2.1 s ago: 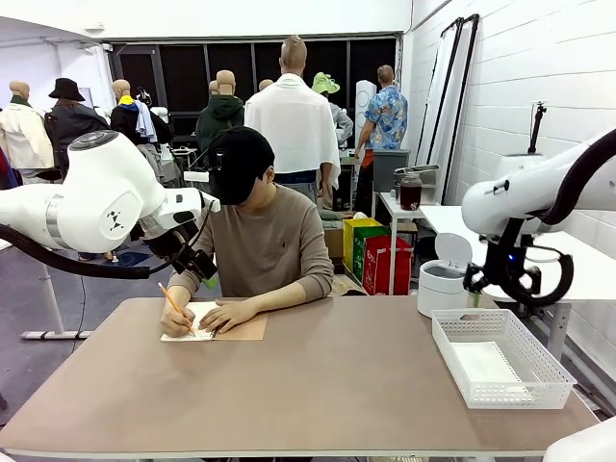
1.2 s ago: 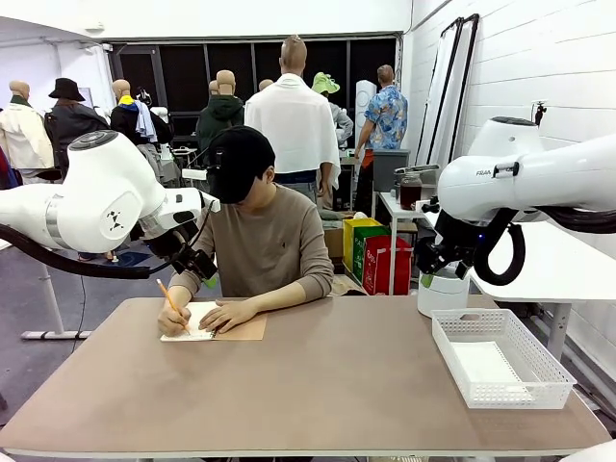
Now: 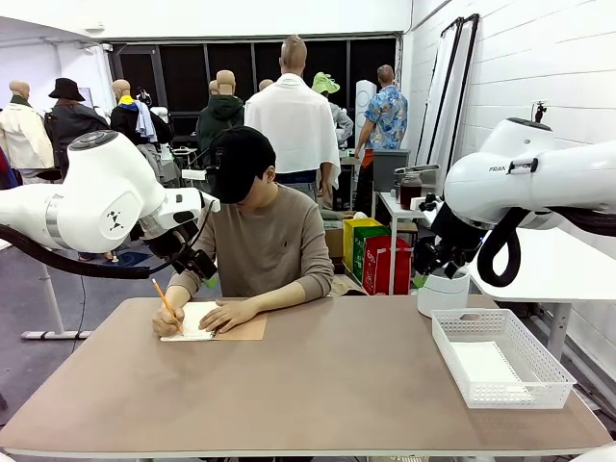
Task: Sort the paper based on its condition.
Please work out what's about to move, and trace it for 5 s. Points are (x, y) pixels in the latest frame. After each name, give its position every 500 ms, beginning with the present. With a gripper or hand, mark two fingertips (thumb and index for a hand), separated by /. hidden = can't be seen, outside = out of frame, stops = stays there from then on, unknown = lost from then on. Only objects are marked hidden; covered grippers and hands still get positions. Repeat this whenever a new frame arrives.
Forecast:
orange pencil: (168, 307) (165, 307) (164, 307) (161, 307) (160, 307) (158, 306) (156, 303) (205, 299) (262, 311) (287, 320) (287, 320)
white notebook sheet: (194, 320) (194, 320) (194, 320) (194, 320) (194, 320) (194, 320) (194, 320) (194, 320) (194, 320) (196, 318) (204, 308)
hand on the left: (181, 320)/(178, 328) (179, 320)/(176, 328) (177, 320)/(174, 328) (173, 320)/(170, 328) (171, 320)/(167, 328) (168, 320)/(165, 327) (162, 320)/(157, 327) (211, 298)/(207, 305) (218, 310)/(213, 321) (207, 321)/(201, 337) (215, 307)/(211, 322)
hand on the right: (216, 302)/(199, 326) (216, 302)/(199, 326) (216, 302)/(199, 326) (216, 302)/(199, 326) (216, 302)/(199, 326) (216, 302)/(199, 326) (216, 302)/(199, 326) (232, 293)/(229, 305) (265, 305)/(271, 311) (256, 312)/(258, 319) (237, 311)/(234, 322)

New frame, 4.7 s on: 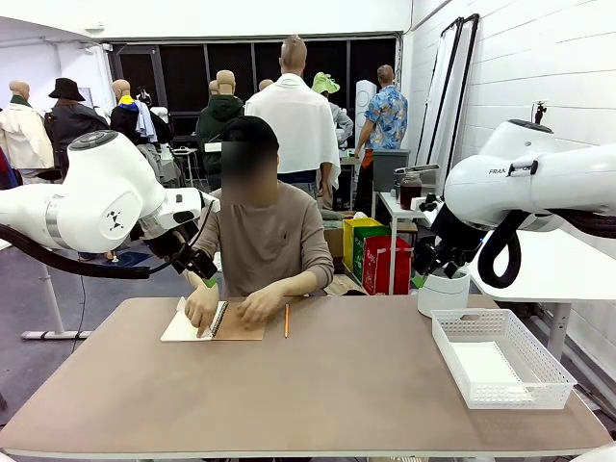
white notebook sheet: (197, 316) (208, 302) (218, 289) (203, 289) (195, 294) (205, 281) (217, 265) (226, 263) (234, 261) (241, 265) (248, 269)
hand on the left: (206, 320)/(199, 336) (220, 299)/(220, 313) (235, 279)/(240, 290) (223, 279)/(223, 289) (217, 292)/(212, 304) (222, 280)/(217, 291) (222, 262)/(219, 272) (218, 263)/(217, 273) (214, 264)/(216, 274) (226, 263)/(229, 274) (241, 259)/(242, 278)
hand on the right: (238, 309)/(237, 319) (236, 312)/(232, 325) (235, 315)/(226, 331) (234, 317)/(224, 333) (234, 317)/(224, 333) (234, 317)/(224, 333) (237, 310)/(229, 325) (246, 294)/(241, 304) (254, 278)/(254, 283) (252, 269)/(247, 273) (250, 257)/(239, 264)

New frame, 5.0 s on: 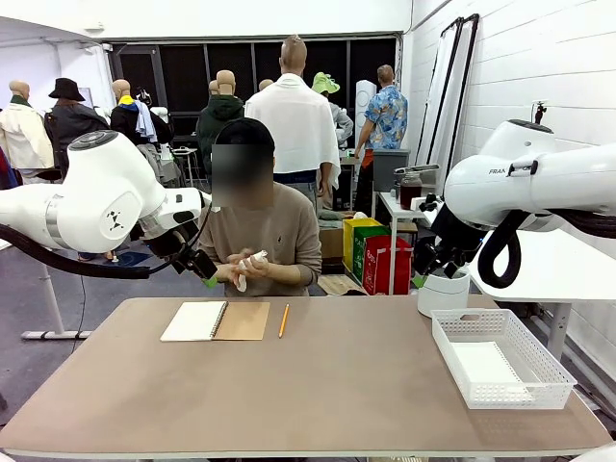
orange pencil: (284, 320) (284, 320) (284, 320) (284, 320) (284, 320) (284, 320) (284, 320) (261, 303) (233, 282) (209, 276) (196, 275)
white notebook sheet: (248, 269) (246, 265) (241, 260) (226, 259) (238, 268) (272, 301) (307, 334) (314, 341) stops
hand on the left: (241, 259)/(242, 278) (240, 251)/(245, 265) (236, 244)/(244, 254) (223, 240)/(227, 254) (223, 251)/(234, 263) (219, 267)/(223, 278) (215, 283)/(211, 293) (219, 282)/(217, 292) (225, 276)/(227, 288) (219, 277)/(221, 290) (203, 279)/(205, 288)
hand on the right: (250, 257)/(239, 264) (251, 247)/(237, 261) (249, 240)/(231, 257) (236, 246)/(217, 253) (238, 251)/(226, 260) (257, 272)/(256, 281) (276, 294)/(285, 302) (263, 284)/(266, 293) (241, 266)/(236, 277) (238, 263)/(236, 273) (227, 277)/(228, 287)
robot's right gripper: (452, 269)/(421, 277) (452, 269)/(421, 277) (452, 269)/(421, 277) (452, 269)/(421, 277) (452, 269)/(421, 277) (452, 269)/(421, 277) (452, 269)/(421, 277) (452, 269)/(421, 277) (452, 269)/(421, 277) (417, 263)/(389, 274) (374, 271)/(351, 287)

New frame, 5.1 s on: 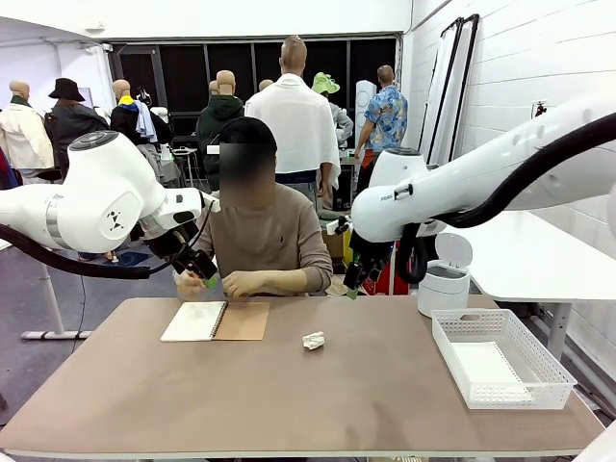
orange pencil: (193, 274) (181, 301) (188, 305) (190, 307) (189, 307) (189, 307) (189, 307) (187, 307) (187, 307) (178, 307) (180, 306)
white notebook sheet: (314, 341) (314, 341) (314, 341) (314, 341) (314, 341) (314, 341) (314, 341) (315, 339) (314, 337) (351, 280) (402, 256)
hand on the left: (200, 279)/(202, 287) (199, 315)/(198, 325) (203, 322)/(201, 330) (205, 323)/(202, 331) (205, 322)/(201, 331) (204, 322)/(200, 330) (205, 321)/(200, 330) (202, 321)/(197, 330) (202, 321)/(197, 330) (194, 321)/(191, 329) (196, 321)/(191, 329)
hand on the right: (224, 280)/(225, 291) (208, 304)/(200, 319) (208, 305)/(201, 323) (209, 305)/(202, 324) stops
robot's right gripper: (371, 272)/(349, 288) (370, 271)/(348, 287) (355, 276)/(334, 293) (329, 295)/(309, 310) (324, 307)/(306, 324) (320, 315)/(302, 332) (320, 320)/(303, 337) (317, 326)/(305, 337) (316, 325)/(306, 334) (361, 265)/(347, 271) (419, 248)/(402, 251)

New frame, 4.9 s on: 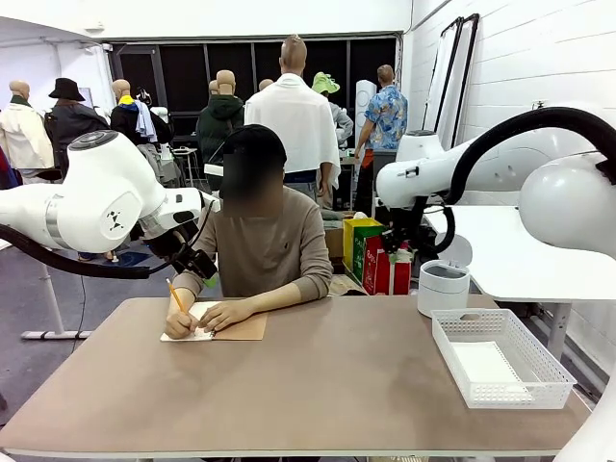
orange pencil: (180, 306) (181, 306) (179, 307) (177, 307) (176, 306) (174, 306) (172, 306) (170, 306) (166, 306) (163, 306) (161, 306)
white notebook sheet: (400, 256) (408, 256) (417, 252) (428, 253) (438, 259) (440, 265) hidden hidden hidden hidden hidden
hand on the left: (196, 321)/(192, 329) (195, 321)/(191, 329) (193, 322)/(188, 330) (192, 322)/(187, 330) (190, 321)/(185, 329) (187, 321)/(182, 329) (185, 321)/(180, 329) (183, 321)/(177, 329) (179, 322)/(174, 329) (176, 322)/(170, 328) (174, 322)/(167, 328)
robot's right gripper: (413, 247)/(396, 250) (419, 248)/(402, 250) (424, 245)/(406, 246) (443, 248)/(424, 246) (452, 252)/(434, 250) (451, 251)/(433, 248) (455, 255)/(433, 251) (462, 250)/(430, 245) stops

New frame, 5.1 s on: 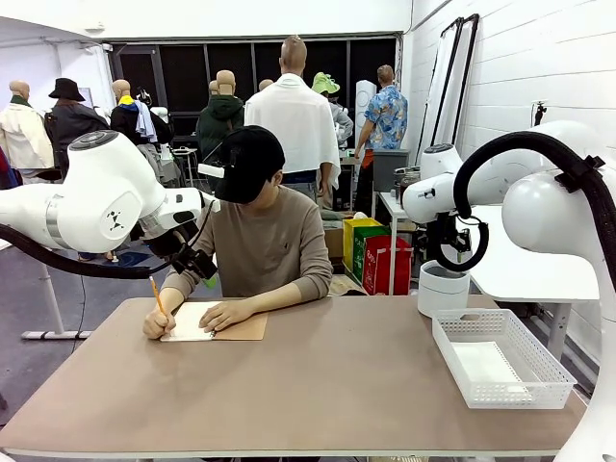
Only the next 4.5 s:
orange pencil: (161, 306) (158, 307) (154, 302) (205, 296) (284, 313) (290, 318) stops
white notebook sheet: (194, 320) (194, 320) (194, 320) (194, 320) (195, 320) (197, 318) (204, 313) (209, 306) (227, 281) (228, 273)
hand on the left: (173, 322)/(167, 328) (169, 322)/(163, 328) (159, 320)/(152, 326) (205, 296)/(200, 304) (193, 324)/(183, 334) (204, 320)/(198, 332) (215, 317)/(206, 333) (226, 310)/(222, 320) (246, 267)/(253, 276) (242, 252)/(248, 263)
hand on the right: (214, 304)/(199, 325) (214, 304)/(199, 325) (214, 304)/(199, 325) (221, 293)/(219, 304) (280, 307)/(286, 316) (275, 316)/(280, 321) (234, 317)/(231, 333) stops
robot's right gripper: (463, 249)/(430, 245) (430, 235)/(397, 233) (419, 233)/(386, 235) (418, 237)/(386, 239) (407, 239)/(375, 242) (384, 245)/(354, 250) (379, 250)/(351, 259) stops

